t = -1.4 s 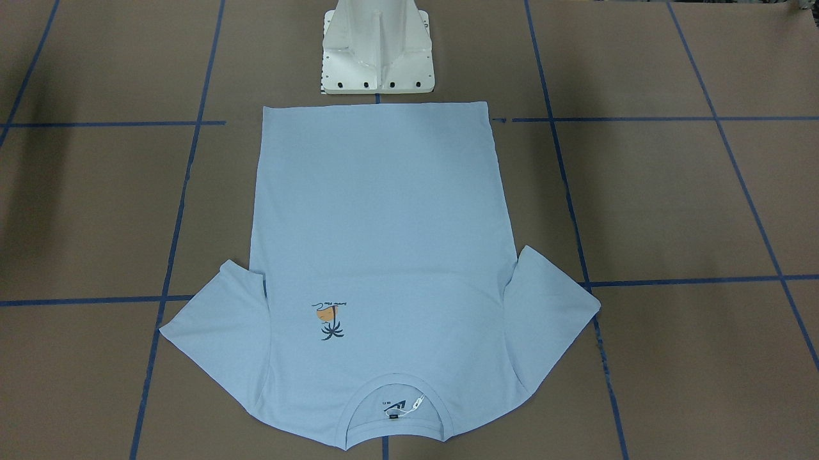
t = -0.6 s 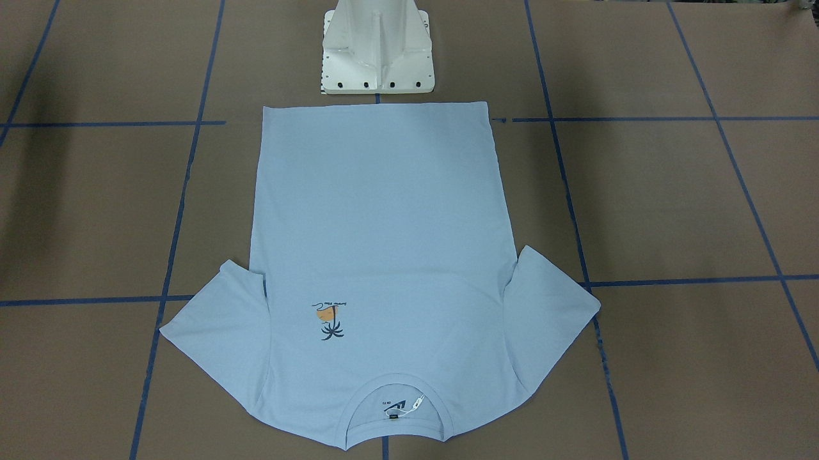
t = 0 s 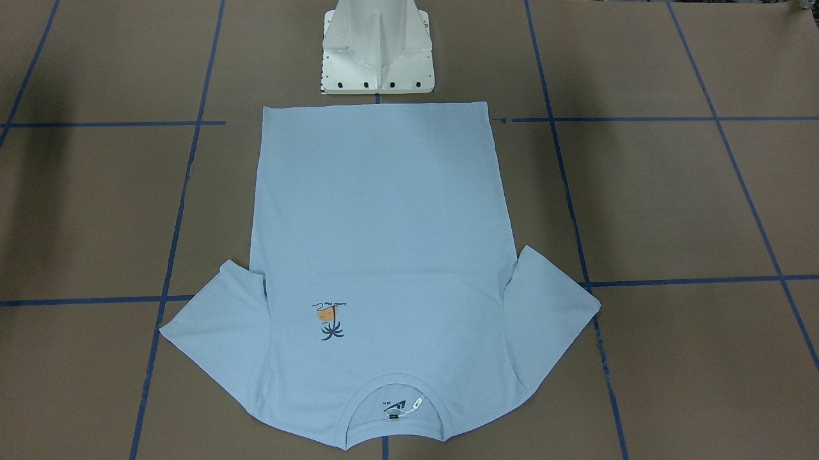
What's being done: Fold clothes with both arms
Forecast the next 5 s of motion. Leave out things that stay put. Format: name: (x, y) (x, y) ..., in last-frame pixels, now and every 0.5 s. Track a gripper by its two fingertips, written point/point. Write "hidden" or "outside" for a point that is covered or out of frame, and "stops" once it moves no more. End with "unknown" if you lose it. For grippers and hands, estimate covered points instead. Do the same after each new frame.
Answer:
robot's right gripper: outside outside (45, 282)/outside (162, 329)/(114, 336) (183, 337)/(144, 341) (190, 334)/(156, 337) (184, 335)/(164, 337) (190, 341)/(189, 341) (244, 344)/(243, 344) (319, 329)/(318, 329) (326, 342)/(325, 341)

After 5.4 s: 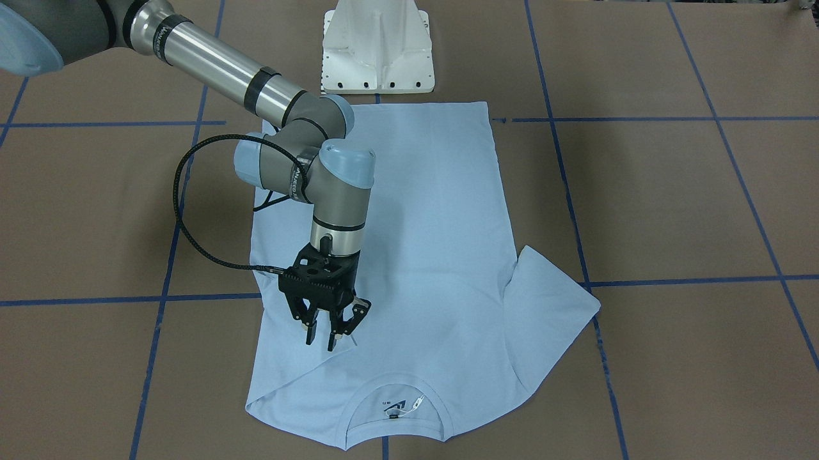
robot's left gripper: outside outside (807, 255)/(745, 234) (654, 301)/(621, 298) (616, 313)/(589, 312) (602, 309)/(579, 309) (604, 310)/(581, 309) (595, 311)/(582, 311) (571, 319)/(571, 319) (500, 314)/(499, 314) (469, 312)/(468, 312)
robot's right gripper: (329, 349)/(310, 343) (293, 352)/(233, 349) (116, 321)/(41, 335) (13, 287)/outside (8, 285)/outside stops

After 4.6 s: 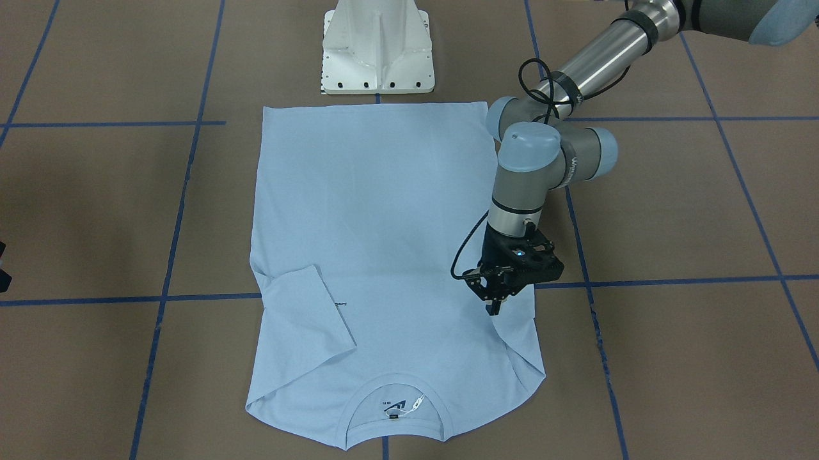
robot's left gripper: (493, 312)/(492, 312) (468, 313)/(467, 314) (478, 301)/(453, 303) (502, 235)/(454, 228) (494, 171)/(450, 162) (493, 117)/(457, 113) (490, 112)/(467, 113) (492, 115)/(470, 117) (489, 111)/(468, 113) (480, 110)/(472, 111) (473, 108)/(472, 108)
robot's right gripper: (6, 286)/outside (6, 285)/outside (33, 279)/outside (141, 221)/(81, 226) (241, 155)/(197, 154) (264, 109)/(227, 108) (270, 101)/(233, 102) stops

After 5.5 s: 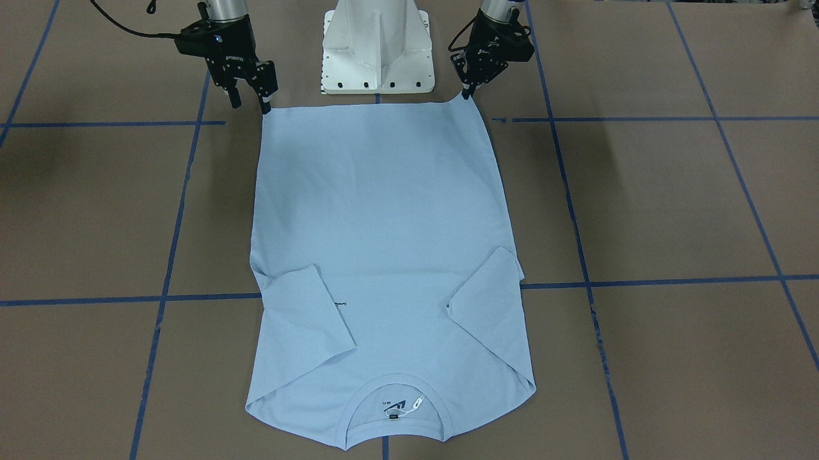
light blue T-shirt: (385, 272) (385, 272) (385, 271) (385, 271) (385, 271) (382, 259) (373, 222) (372, 222) (373, 234) (373, 271) (374, 285)
robot's left gripper: (466, 99)/(465, 99) (464, 96)/(463, 96) (465, 97)/(465, 97) (466, 98)/(466, 98) (467, 98)/(466, 98) (467, 97)/(466, 96) (465, 45)/(464, 45) (460, 30)/(459, 30) (488, 83)/(486, 82) (500, 170)/(498, 170) (503, 261)/(501, 261)
robot's right gripper: (267, 114)/(240, 109) (282, 114)/(256, 109) (282, 111)/(260, 107) (279, 116)/(257, 112) (270, 116)/(267, 115) (265, 106)/(265, 106) (252, 45)/(251, 45) (249, 43)/(248, 43) (234, 103)/(233, 103) (221, 204)/(219, 203) (225, 287)/(224, 287)

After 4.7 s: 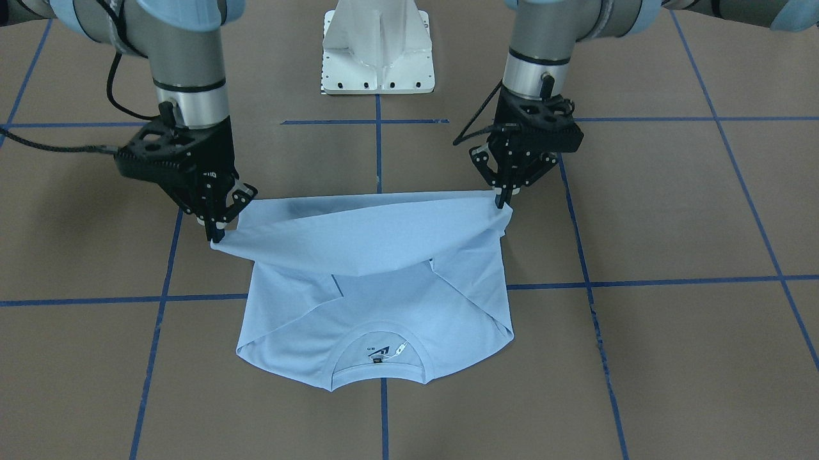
robot's left gripper: (502, 209)/(501, 209) (502, 289)/(501, 289) (508, 317)/(507, 317) (522, 328)/(521, 328) (526, 327)/(511, 327) (545, 293)/(495, 288) (539, 234)/(495, 227) (526, 226)/(501, 223) (517, 220)/(495, 218) (506, 219)/(502, 219) (516, 223)/(516, 222)
robot's right gripper: (218, 242)/(217, 242) (227, 306)/(225, 306) (230, 317)/(229, 316) (235, 317)/(233, 317) (248, 316)/(231, 312) (260, 310)/(206, 304) (259, 305)/(204, 301) stops

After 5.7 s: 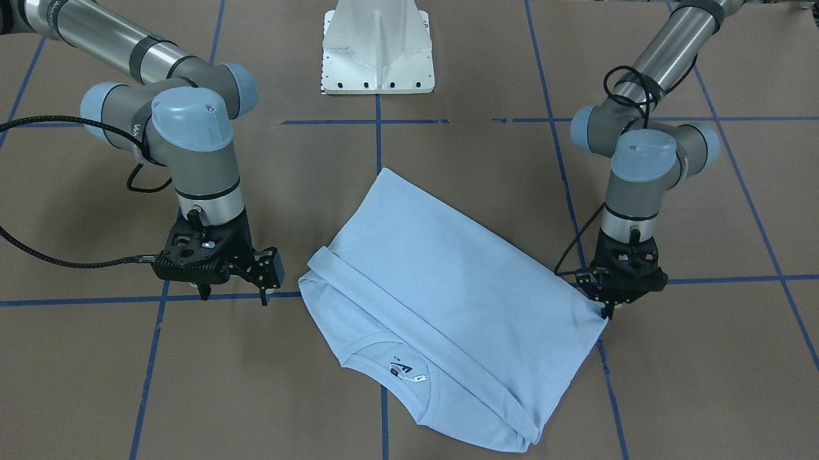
light blue T-shirt: (449, 313) (467, 324) (484, 335) (484, 335) (484, 335) (484, 335) (484, 335) (484, 335) (484, 335) (463, 320) (443, 307)
robot's left gripper: (605, 315)/(604, 315) (638, 396)/(637, 396) (643, 378)/(607, 371) (644, 365)/(589, 353) (641, 364)/(587, 352) stops
robot's right gripper: (264, 302)/(210, 297) (268, 300)/(214, 295) (299, 289)/(255, 278) (344, 280)/(316, 265) (362, 269)/(335, 256) (363, 273)/(336, 262) (360, 276)/(338, 267) (362, 275)/(340, 266) (357, 274)/(345, 269) (352, 270)/(351, 269) (331, 206)/(330, 206)

